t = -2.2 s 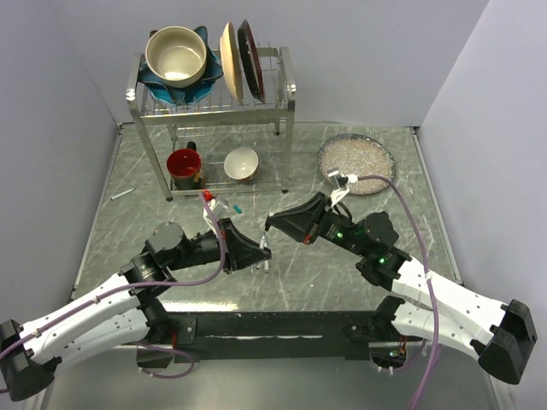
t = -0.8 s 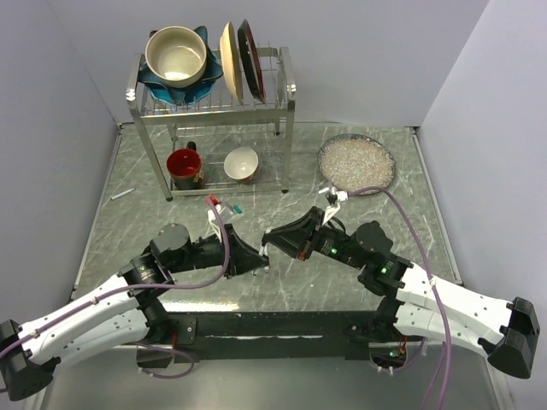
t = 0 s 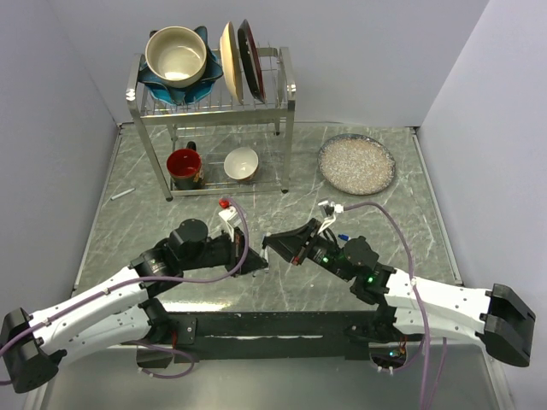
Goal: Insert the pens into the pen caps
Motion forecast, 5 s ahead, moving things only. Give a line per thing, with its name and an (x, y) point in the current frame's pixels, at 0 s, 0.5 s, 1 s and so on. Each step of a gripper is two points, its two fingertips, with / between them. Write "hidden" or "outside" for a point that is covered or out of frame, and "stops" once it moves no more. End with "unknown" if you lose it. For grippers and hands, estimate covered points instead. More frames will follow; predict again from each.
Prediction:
white pen with black tip: (259, 261) (254, 258) (254, 248) (262, 246) (271, 250) (279, 255) stops
black pen cap: (266, 241) (260, 238) (258, 233) (265, 233) (273, 237) (280, 241) stops
white pen with teal tip: hidden hidden (160, 276) (160, 276) (160, 276) (160, 276) (160, 276) (160, 276) (160, 276) (166, 273) (188, 263)
robot's left gripper: (266, 260)/(266, 260) (261, 254)/(261, 254) (260, 251)/(261, 253) (249, 228)/(263, 242) (217, 217)/(240, 215) (189, 229)/(212, 213) (162, 247)/(178, 220) (153, 275)/(160, 249) (156, 279)/(160, 262) (162, 275)/(163, 271) (196, 265)/(196, 265)
robot's right gripper: (263, 242)/(264, 241) (258, 237)/(259, 237) (257, 232)/(258, 232) (286, 200)/(288, 199) (281, 236)/(283, 236) (279, 238)/(285, 239) (279, 228)/(287, 228) stops

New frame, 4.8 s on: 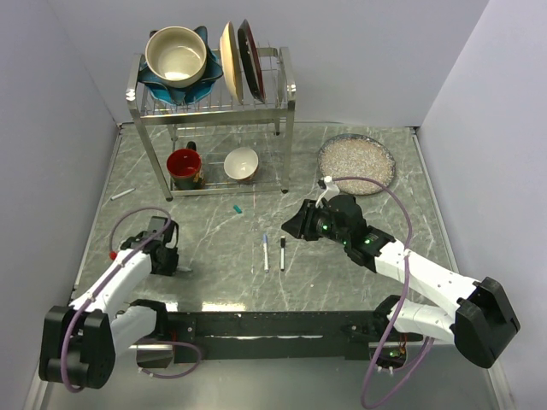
white pen with teal tip: (176, 267) (203, 258) (215, 255) (217, 254) (217, 254) (217, 254) (217, 254) (217, 255) (218, 255) (253, 241) (271, 239)
robot's left gripper: (175, 267)/(175, 267) (207, 260)/(207, 259) (214, 255)/(215, 254) (216, 258)/(219, 249) (197, 237)/(210, 215) (208, 195)/(230, 202) (206, 235)/(214, 252) (209, 249)/(213, 263) (217, 258)/(217, 258) (255, 239)/(255, 240) (272, 242)/(272, 242)
robot's right gripper: (282, 226)/(288, 226) (282, 224)/(288, 224) (284, 223)/(291, 223) (286, 222)/(293, 222) (289, 221)/(296, 220) (295, 221)/(302, 220) (320, 217)/(326, 216) (320, 219)/(327, 218) (322, 220)/(329, 219) (305, 223)/(314, 221) (274, 234)/(281, 228)

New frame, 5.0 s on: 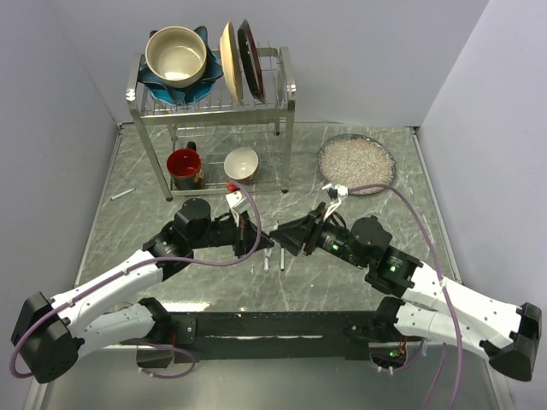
white pen with teal tip: (272, 239) (270, 242) (266, 230) (264, 223) (269, 220) (285, 219) (340, 216) (351, 219) stops
robot's left gripper: (273, 242)/(273, 242) (272, 243)/(272, 243) (268, 233)/(268, 233) (267, 227)/(267, 227) (267, 229)/(267, 231) (242, 192)/(263, 211) (231, 205)/(236, 226) (234, 200)/(232, 220) (237, 196)/(235, 214) (238, 202)/(235, 218) (238, 209)/(236, 219)
robot's right gripper: (271, 231)/(279, 226) (268, 227)/(278, 223) (270, 235)/(279, 229) (259, 243)/(265, 237) (259, 240)/(259, 240) (279, 231)/(281, 230) (325, 226)/(327, 225) (335, 228)/(337, 227) stops

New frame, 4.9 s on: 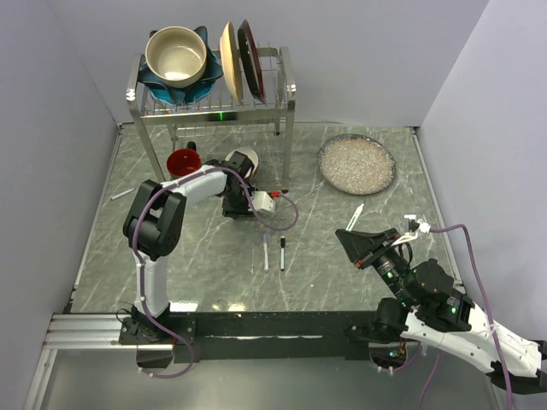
white pen with teal tip: (352, 220) (352, 220) (352, 220) (334, 230) (302, 242) (272, 249) (260, 249) (255, 249) (252, 249) (250, 249) (249, 241)
teal pen cap: hidden hidden hidden (260, 223) (257, 223) (251, 223) (246, 221) (246, 222) (245, 223) (244, 228) (245, 223)
robot's left gripper: (238, 208)/(236, 219) (237, 214)/(236, 220) (237, 219)/(237, 219) (248, 229)/(248, 229) (264, 221)/(264, 221) (249, 221)/(249, 221) (247, 222)/(247, 222) (247, 223)/(247, 223) (246, 223)/(246, 223) (246, 229)/(246, 229) (246, 233)/(247, 241)
robot's right gripper: (337, 230)/(339, 229) (337, 230)/(339, 230) (336, 231)/(338, 230) (329, 236)/(331, 235) (289, 260)/(290, 258) (266, 267)/(268, 265) (255, 266)/(256, 264) (250, 266)/(251, 264) (248, 267)/(249, 265) (247, 265)/(248, 263) (246, 256)/(248, 253)

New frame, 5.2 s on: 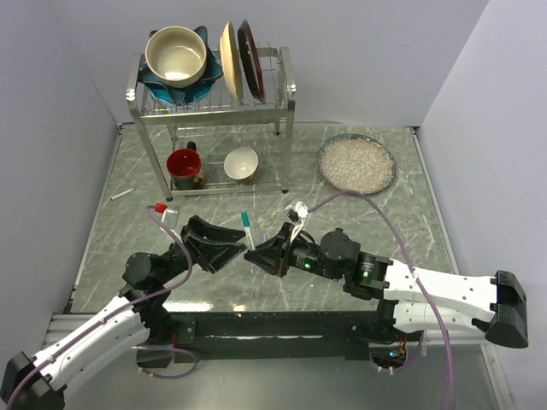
white pen with teal tip: (249, 237) (249, 242) (250, 245) (250, 247) (248, 245) (243, 241) (239, 237) (237, 235) stops
teal pen cap: (245, 219) (244, 225) (245, 228) (245, 230) (242, 228) (235, 225) (230, 221) stops
robot's left gripper: (244, 232)/(246, 243) (247, 221)/(249, 241) (251, 219)/(253, 239) (250, 218)/(252, 235) (252, 230)/(252, 230) (247, 228)/(247, 228) (237, 220)/(237, 221) (234, 218)/(234, 218) (233, 218)/(233, 218) (229, 223)/(229, 223) (237, 220)/(237, 221)
robot's right gripper: (245, 254)/(247, 252) (245, 260)/(247, 258) (247, 265)/(248, 262) (247, 267)/(248, 265) (247, 266)/(248, 263) (253, 258)/(254, 256) (241, 254)/(242, 252) (239, 249)/(240, 247) (237, 248)/(238, 245) stops

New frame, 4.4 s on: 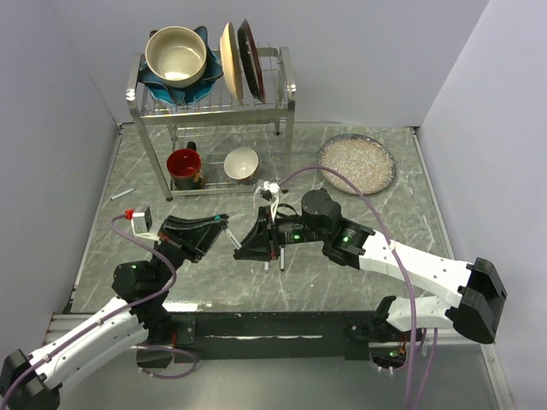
white pen with teal tip: (230, 235) (234, 234) (238, 233) (239, 228) (250, 236) (249, 240) (248, 252) (243, 256) stops
teal pen cap: (220, 222) (225, 221) (229, 220) (234, 214) (245, 216) hidden hidden hidden (242, 241) stops
robot's left gripper: (230, 222)/(230, 222) (235, 221)/(235, 221) (239, 221)/(239, 221) (246, 215)/(246, 216) (247, 211)/(247, 211) (255, 215)/(256, 215) (249, 233)/(250, 233) (237, 239)/(253, 237) (160, 198)/(175, 176) (112, 211)/(111, 189) (110, 184)/(106, 167)
robot's right gripper: (233, 251)/(234, 248) (233, 250)/(234, 247) (240, 247)/(240, 244) (236, 245)/(236, 242) (245, 241)/(245, 236) (283, 265)/(287, 248) (291, 259)/(297, 243) (294, 258)/(301, 242) (299, 259)/(306, 242) (302, 259)/(309, 243) (297, 257)/(306, 241)

